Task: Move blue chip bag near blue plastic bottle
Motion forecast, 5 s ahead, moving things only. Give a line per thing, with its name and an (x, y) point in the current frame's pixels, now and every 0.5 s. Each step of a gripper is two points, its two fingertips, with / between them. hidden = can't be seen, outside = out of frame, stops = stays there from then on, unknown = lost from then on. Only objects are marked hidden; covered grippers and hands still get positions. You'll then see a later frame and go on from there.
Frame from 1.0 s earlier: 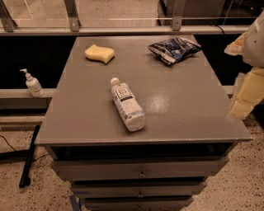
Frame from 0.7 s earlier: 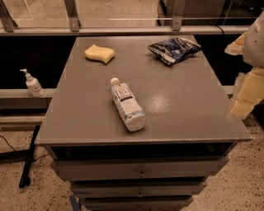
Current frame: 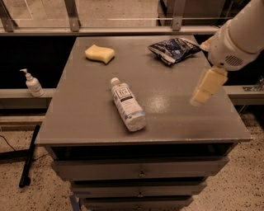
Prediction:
blue chip bag: (174, 50) (174, 50) (174, 50) (174, 50) (172, 50) (168, 50) (165, 49) (162, 49) (158, 51) (154, 55) (151, 67)
robot gripper: (200, 47)/(193, 103) (186, 42)/(175, 87) (175, 40)/(165, 74) (173, 39)/(163, 65) (171, 39)/(160, 62) (169, 41)/(159, 62) (167, 43)/(160, 60) (166, 46)/(161, 59) (164, 48)/(161, 58) (160, 50)/(159, 62) (157, 58)/(157, 73)

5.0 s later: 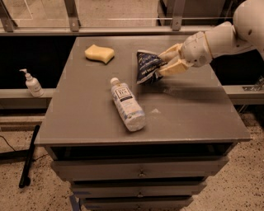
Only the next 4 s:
blue chip bag: (151, 67) (144, 78) (139, 84) (136, 88) (134, 91) (133, 93) stops
plastic bottle with blue and white label: (128, 105) (128, 105) (125, 106) (119, 108) (107, 113) (114, 110) (112, 111) stops
robot gripper: (157, 58)/(157, 73) (151, 65)/(155, 82) (147, 70)/(153, 87) (144, 74)/(151, 90) (141, 77)/(150, 94) (141, 78)/(155, 101) (139, 70)/(165, 110) (147, 59)/(177, 110) (173, 46)/(196, 98)

